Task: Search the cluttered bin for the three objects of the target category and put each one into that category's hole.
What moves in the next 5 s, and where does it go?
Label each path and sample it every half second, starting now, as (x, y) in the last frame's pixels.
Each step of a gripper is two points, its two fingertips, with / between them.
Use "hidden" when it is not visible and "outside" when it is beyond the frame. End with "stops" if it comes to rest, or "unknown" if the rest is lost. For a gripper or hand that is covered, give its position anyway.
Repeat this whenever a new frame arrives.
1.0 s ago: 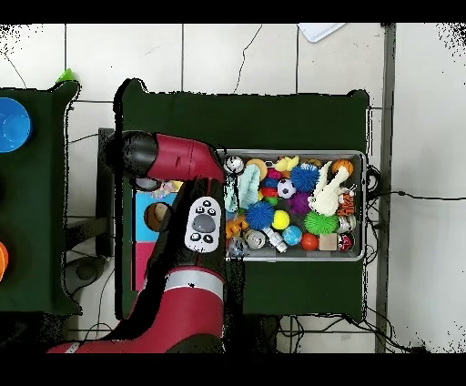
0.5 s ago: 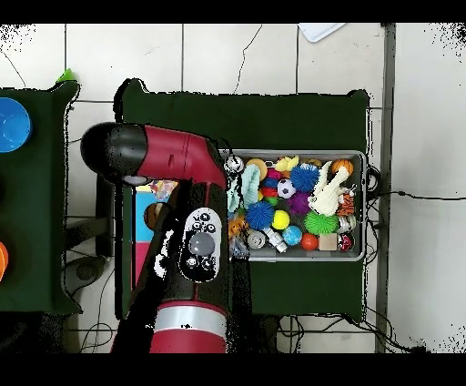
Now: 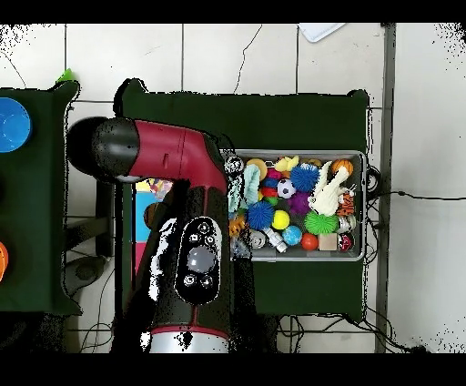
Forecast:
multicolored patterned soft toy: (158, 184) (158, 186) (160, 187) (162, 186) (165, 185) (167, 184) (167, 184) (166, 183) (166, 182) (165, 181) (166, 178)
gripper: (145, 149)/(145, 149) (151, 155)/(151, 155) (157, 166)/(157, 166) (159, 167)/(159, 167) (164, 172)/(164, 172) (165, 176)/(165, 176) (162, 176)/(162, 176) (160, 175)/(160, 175) (162, 181)/(162, 181) stops

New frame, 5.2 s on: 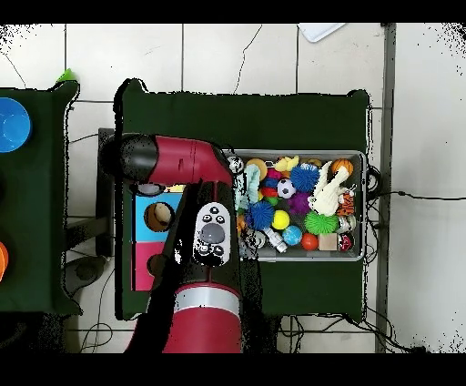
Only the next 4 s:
gripper: (163, 175)/(163, 175) (161, 158)/(161, 158) (161, 160)/(161, 160) (163, 171)/(163, 171) (168, 168)/(168, 168) (168, 168)/(168, 168) (166, 169)/(166, 169) (162, 149)/(162, 149) (156, 132)/(156, 132)

